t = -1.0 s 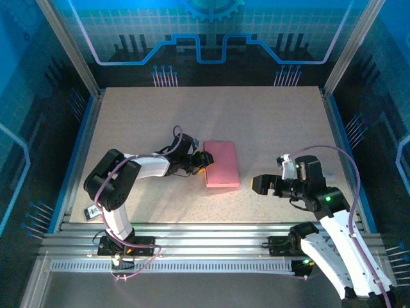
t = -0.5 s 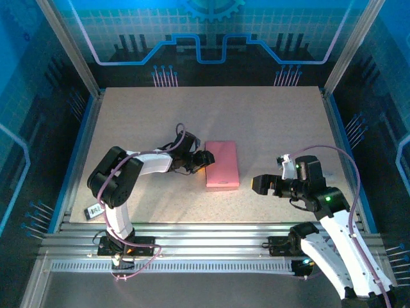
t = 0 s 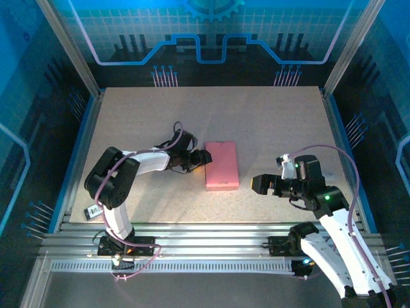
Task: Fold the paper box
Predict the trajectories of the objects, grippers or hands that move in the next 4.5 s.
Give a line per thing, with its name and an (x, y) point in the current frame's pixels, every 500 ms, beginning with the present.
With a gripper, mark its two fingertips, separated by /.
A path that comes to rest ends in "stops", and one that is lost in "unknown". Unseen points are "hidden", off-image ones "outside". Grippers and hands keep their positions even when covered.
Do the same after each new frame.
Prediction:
robot's left gripper: (201, 166)/(210, 161) (182, 157)/(200, 152) (153, 160)/(172, 153) (139, 155)/(160, 150) (137, 143)/(158, 142) stops
robot's right gripper: (252, 182)/(270, 184) (251, 181)/(269, 183) (254, 165)/(275, 167) (260, 154)/(282, 155) (263, 149)/(285, 148) (265, 143)/(288, 142) (263, 143)/(286, 140) (265, 144)/(287, 141) (266, 143)/(288, 141) (264, 143)/(285, 139)

